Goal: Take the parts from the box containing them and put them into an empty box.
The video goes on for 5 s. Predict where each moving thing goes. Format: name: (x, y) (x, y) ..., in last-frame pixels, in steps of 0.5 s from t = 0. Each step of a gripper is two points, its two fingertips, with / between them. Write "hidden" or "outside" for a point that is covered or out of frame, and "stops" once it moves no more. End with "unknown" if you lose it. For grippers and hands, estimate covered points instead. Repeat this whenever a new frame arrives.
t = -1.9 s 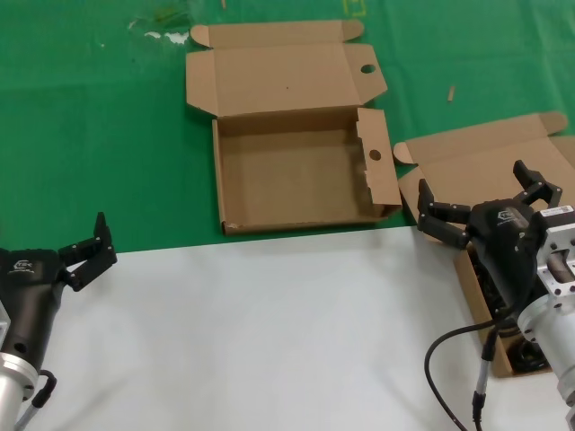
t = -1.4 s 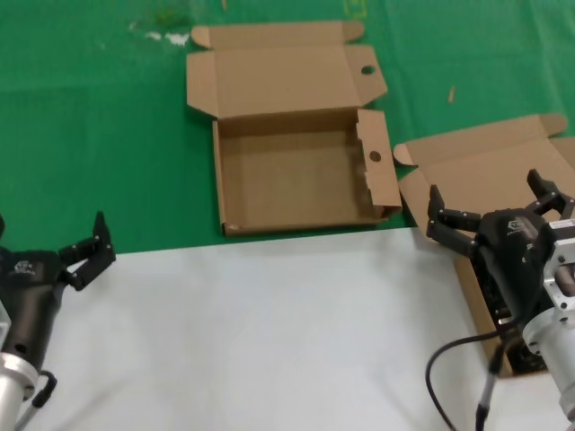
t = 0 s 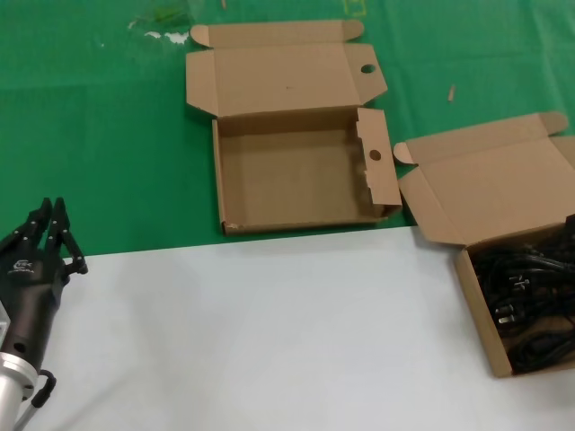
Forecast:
bundled black power cord: (544, 268) (544, 268) (545, 269) (545, 270) (545, 271) (545, 271) (545, 271) (546, 270) (547, 265) (548, 260) (514, 209)
robot's right gripper: outside/(561, 239) outside/(551, 257) (566, 320)/(546, 263) (550, 291)/(543, 269) (561, 244)/(559, 236) (573, 265)/(571, 256) (563, 286)/(555, 264) (557, 293)/(543, 251) (549, 290)/(540, 259) (548, 277)/(543, 262) (517, 223)/(514, 211)

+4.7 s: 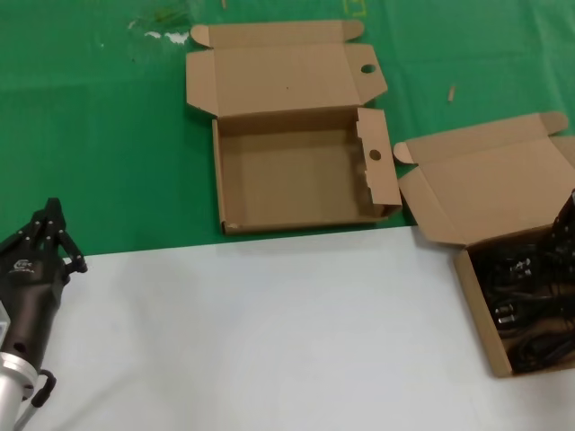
bundled black power cord: (548, 258) (491, 177) (329, 119) (299, 135) (288, 145) (284, 156) stops
robot's left gripper: (48, 200)/(54, 200) (48, 200)/(54, 200) (48, 200)/(54, 200) (48, 200)/(54, 200) (48, 200)/(54, 200) (48, 200)/(54, 200) (43, 201)/(59, 200) (28, 203)/(73, 203) (9, 209)/(87, 208) outside/(96, 213) outside/(97, 214)
robot's right gripper: (547, 267)/(543, 254) (470, 181)/(467, 170) (312, 123)/(308, 112) (277, 140)/(273, 129) (282, 149)/(277, 129) (280, 151)/(277, 108) (278, 172)/(278, 90) (247, 177)/(267, 82) (243, 166)/(291, 78) (281, 155)/(351, 88) (350, 161)/(435, 122)

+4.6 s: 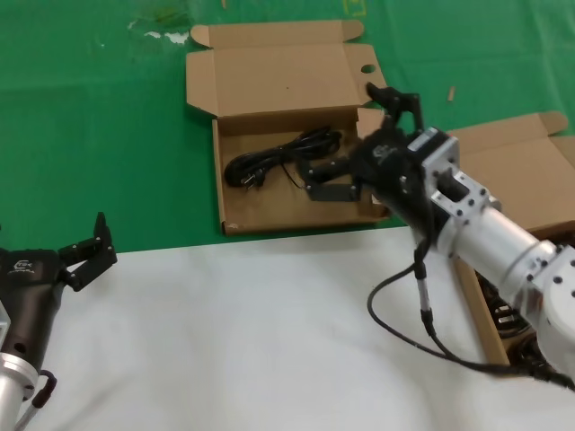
robot's right gripper: (292, 154)/(367, 92) (367, 166)/(454, 132) (420, 185)/(511, 167) stops

